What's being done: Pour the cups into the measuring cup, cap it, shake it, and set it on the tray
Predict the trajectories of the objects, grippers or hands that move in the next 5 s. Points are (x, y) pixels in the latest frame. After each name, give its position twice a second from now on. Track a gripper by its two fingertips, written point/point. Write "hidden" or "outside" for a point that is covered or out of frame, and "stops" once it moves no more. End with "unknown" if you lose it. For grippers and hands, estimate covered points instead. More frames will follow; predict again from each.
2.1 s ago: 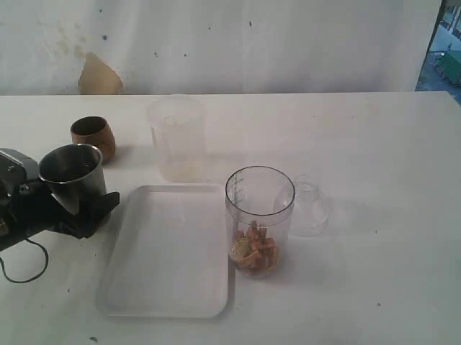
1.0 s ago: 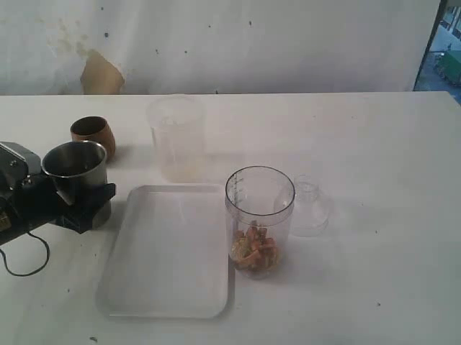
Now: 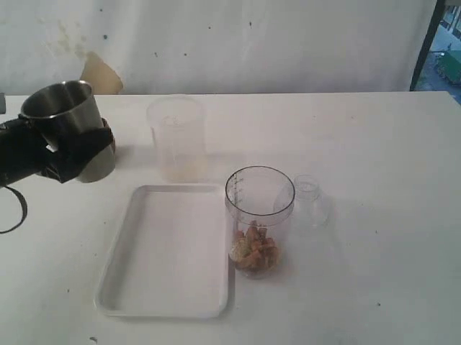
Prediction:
steel cup: (71, 128) (148, 110) (199, 116) (200, 120) (197, 98) (206, 104) (218, 112) (228, 118) (236, 120) (240, 119) (242, 122)
robot's left gripper: (84, 117)/(112, 133) (173, 96)/(200, 123) (211, 117)/(235, 153) (206, 106)/(231, 145) (202, 87)/(231, 119) (213, 96)/(240, 126) (230, 98)/(253, 140) (239, 104)/(260, 149) (241, 99)/(257, 149) (245, 94)/(258, 147) (249, 92)/(258, 146)

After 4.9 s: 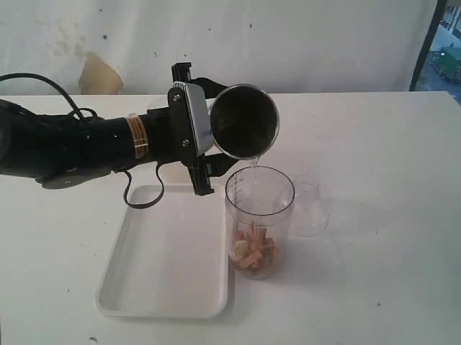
steel cup: (241, 121) (245, 124) (241, 113) (240, 105) (238, 98) (231, 82) (228, 84) (128, 66) (65, 104) (52, 149) (71, 157)
robot's left gripper: (247, 93)/(257, 147) (253, 87)/(260, 142) (248, 72)/(256, 127) (249, 56)/(259, 112) (244, 78)/(266, 126) (241, 65)/(272, 89) (231, 73)/(262, 100) (139, 51)/(179, 71) (23, 104)/(66, 110) (52, 148)/(89, 158) (73, 144)/(107, 157)

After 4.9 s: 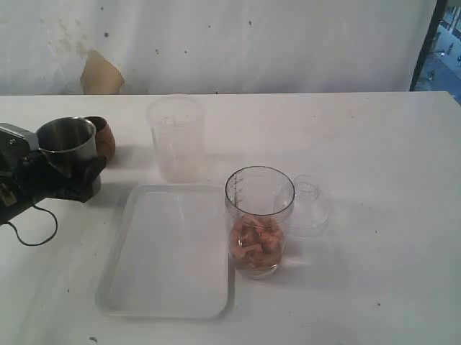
robot's left gripper: (73, 146)/(106, 159) (76, 153)/(108, 165) (71, 149)/(115, 165) (56, 176)/(103, 189) (39, 178)/(92, 194) (11, 174)/(71, 191) outside outside outside outside outside

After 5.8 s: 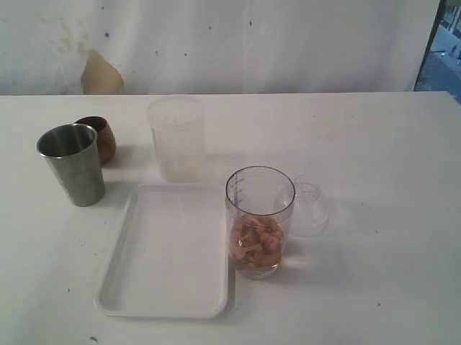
robot's right gripper: outside outside outside outside outside outside outside outside (313, 162)/(344, 158) (291, 180)/(324, 169) (292, 191)/(323, 179)

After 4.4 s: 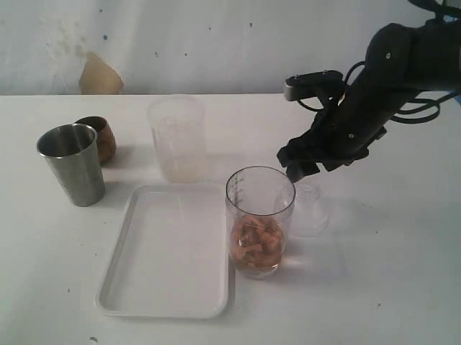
clear domed lid: (304, 207) (306, 206) (311, 199) (323, 169) (298, 155) (273, 150) (247, 184) (250, 185) (257, 186) (259, 176) (264, 182)
robot's right gripper: (291, 177)/(324, 167) (292, 189)/(325, 177) (297, 189)/(321, 180) (326, 149)/(351, 138) (334, 112)/(364, 104) (268, 131)/(300, 122) (238, 163)/(270, 149) (239, 167)/(271, 153) (246, 169)/(276, 154) (243, 153)/(272, 138) (250, 162)/(279, 147)

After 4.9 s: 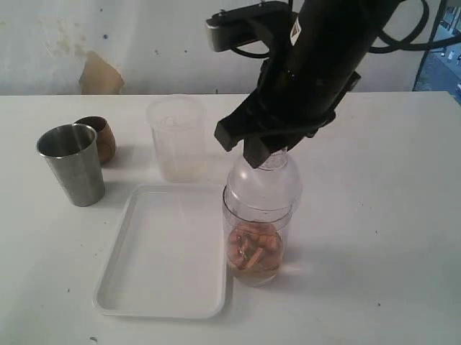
clear domed lid: (264, 181) (261, 185) stops
robot's right gripper: (250, 163)/(279, 147) (246, 158)/(276, 143) (244, 172)/(274, 157) (245, 178)/(274, 164) (244, 181)/(271, 164) (245, 181)/(278, 160) (246, 139)/(285, 112) (256, 102)/(300, 68) (292, 175)/(345, 138) (278, 222)/(343, 181) (250, 267)/(305, 211)

